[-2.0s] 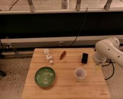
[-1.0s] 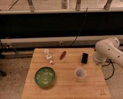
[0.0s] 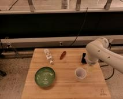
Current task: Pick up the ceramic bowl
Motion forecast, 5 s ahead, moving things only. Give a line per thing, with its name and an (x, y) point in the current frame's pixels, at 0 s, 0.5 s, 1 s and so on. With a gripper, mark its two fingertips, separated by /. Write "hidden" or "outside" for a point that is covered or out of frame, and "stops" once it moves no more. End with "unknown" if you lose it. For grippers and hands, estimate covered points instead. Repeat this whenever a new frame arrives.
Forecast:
robot's right gripper: (89, 72)/(84, 58) (85, 72)/(80, 59) (82, 72)/(75, 60) (77, 72)/(68, 61) (74, 72)/(64, 62) (73, 73)/(61, 64) (69, 74)/(56, 67) (65, 76)/(53, 69) (63, 78)/(51, 72) (62, 79)/(49, 74) (61, 81)/(49, 76)

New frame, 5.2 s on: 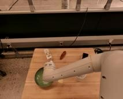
robot's right gripper: (61, 81)/(48, 76) (61, 82)/(49, 77) (61, 82)/(49, 77) (61, 83)/(49, 78) (58, 81)/(53, 79) (56, 80)/(55, 79) (56, 79)/(55, 79) (56, 79)/(55, 78) (56, 78)/(55, 78) stops

